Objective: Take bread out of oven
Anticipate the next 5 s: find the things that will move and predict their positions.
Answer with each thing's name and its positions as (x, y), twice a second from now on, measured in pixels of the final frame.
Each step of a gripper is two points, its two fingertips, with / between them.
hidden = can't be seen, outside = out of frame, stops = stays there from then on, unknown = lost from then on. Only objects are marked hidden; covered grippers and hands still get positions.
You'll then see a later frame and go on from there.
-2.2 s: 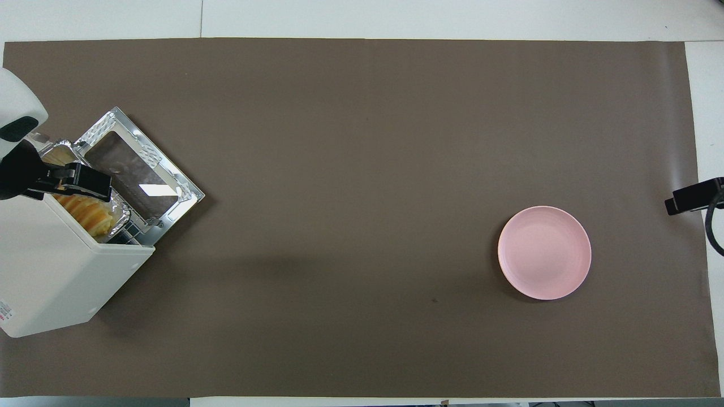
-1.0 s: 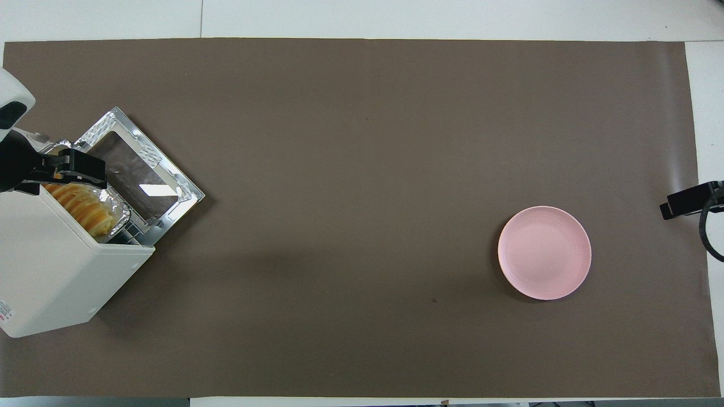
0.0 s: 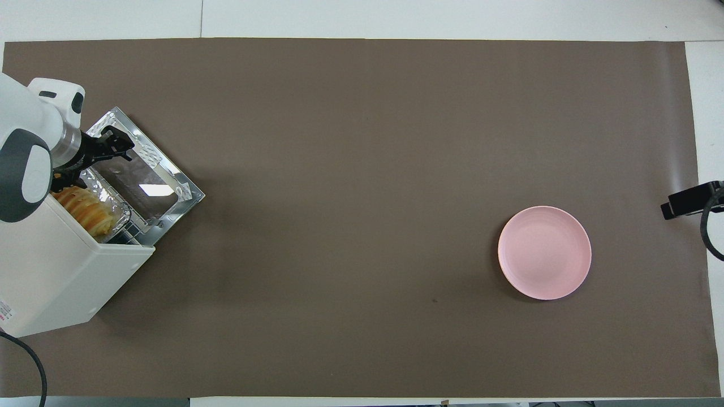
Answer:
aluminium foil tray: (78, 194) (78, 194) (80, 193) (121, 172) (280, 159) (362, 202) (370, 209) stops
golden ridged bread loaf: (78, 205) (78, 205) (82, 203) (124, 174) (278, 161) (361, 204) (366, 211) stops
robot's left gripper: (124, 156)/(82, 182) (132, 164)/(95, 193) (128, 180)/(114, 189) (170, 156)/(170, 156) (323, 179)/(322, 179) (393, 222)/(392, 222) (403, 223)/(389, 222) (365, 176)/(318, 180) (156, 153)/(95, 155) (108, 201)/(41, 203) (99, 204)/(34, 210)
robot's right gripper: outside/(668, 211) outside/(668, 211) outside/(669, 211) outside/(670, 212) outside/(667, 208) (715, 194)/(656, 199) (662, 190)/(607, 192) (627, 183)/(575, 182) (523, 175)/(477, 165) (443, 197)/(402, 181) (425, 214)/(387, 200)

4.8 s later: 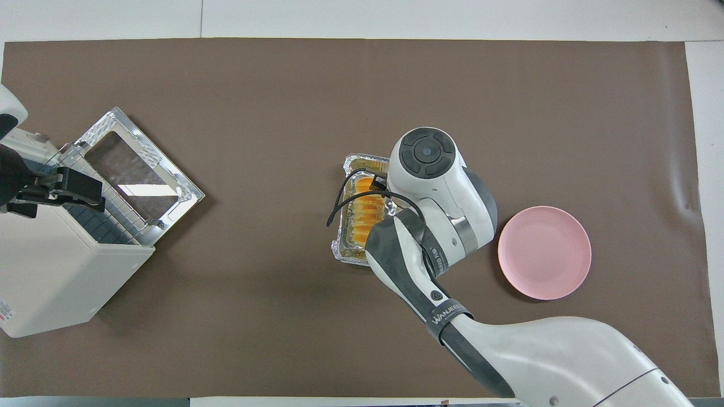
aluminium foil tray: (371, 210) (371, 210) (373, 207) (417, 168) (501, 133) (525, 133) (527, 130) stops
golden ridged bread loaf: (368, 211) (368, 211) (370, 208) (413, 172) (493, 139) (515, 137) stops
robot's right gripper: (425, 209)/(387, 194) (419, 214)/(393, 204) (401, 203)/(400, 203) (457, 154)/(456, 154) (543, 126)/(543, 126) (549, 124)/(549, 124) (549, 120)/(547, 120) (570, 123)/(540, 124) (573, 118)/(532, 122) (545, 117)/(504, 120) (541, 123)/(502, 126)

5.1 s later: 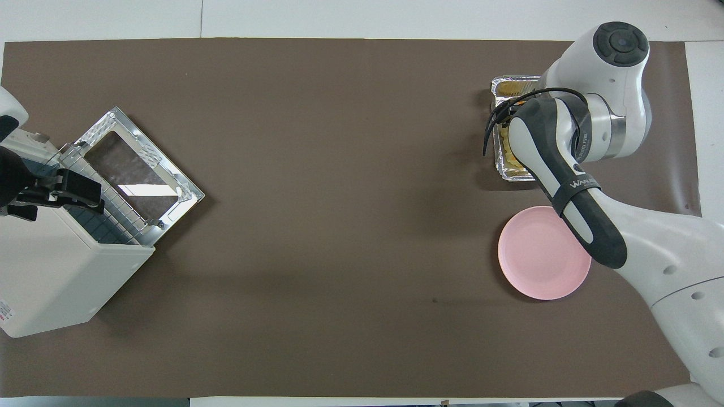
golden ridged bread loaf: (517, 132) (521, 131) (526, 129) (539, 127) (556, 155) (551, 215) (537, 240) stops
robot's right gripper: (539, 125)/(501, 128) (528, 129)/(509, 131) (528, 127)/(522, 128) (537, 122)/(531, 122) (557, 151)/(550, 151) (552, 215)/(545, 215) (537, 237)/(531, 237) (534, 240)/(523, 240) (554, 238)/(513, 238) (601, 203)/(552, 205) (689, 199)/(630, 207)

